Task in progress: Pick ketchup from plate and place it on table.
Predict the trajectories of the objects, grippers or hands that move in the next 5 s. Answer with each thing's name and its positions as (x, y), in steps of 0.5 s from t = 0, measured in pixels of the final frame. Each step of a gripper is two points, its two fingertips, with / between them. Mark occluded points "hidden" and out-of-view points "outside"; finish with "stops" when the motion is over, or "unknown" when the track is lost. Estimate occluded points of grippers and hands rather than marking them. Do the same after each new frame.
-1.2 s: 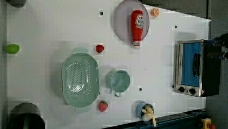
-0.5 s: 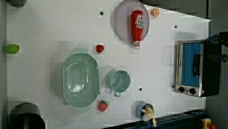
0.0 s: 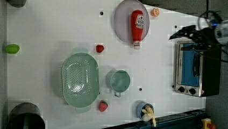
red ketchup bottle: (137, 28) (137, 28) (137, 28) (137, 28) (137, 28) (137, 26) (147, 23) (166, 21) (186, 39) (179, 54) (159, 68)
black robot gripper: (170, 38)/(181, 49) (154, 37)/(166, 42) (143, 29)/(156, 33) (135, 28)/(148, 31) (129, 28)/(141, 31) (129, 28)/(139, 29) (139, 25)/(149, 26) (157, 22)/(168, 24) (177, 38)/(186, 41) (170, 53)/(180, 56) (152, 67)/(162, 70)

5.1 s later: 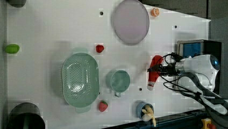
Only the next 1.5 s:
red ketchup bottle: (155, 71) (149, 73) (147, 73) (147, 73)
black robot gripper: (147, 71)/(158, 73) (162, 61)/(173, 67) outside outside

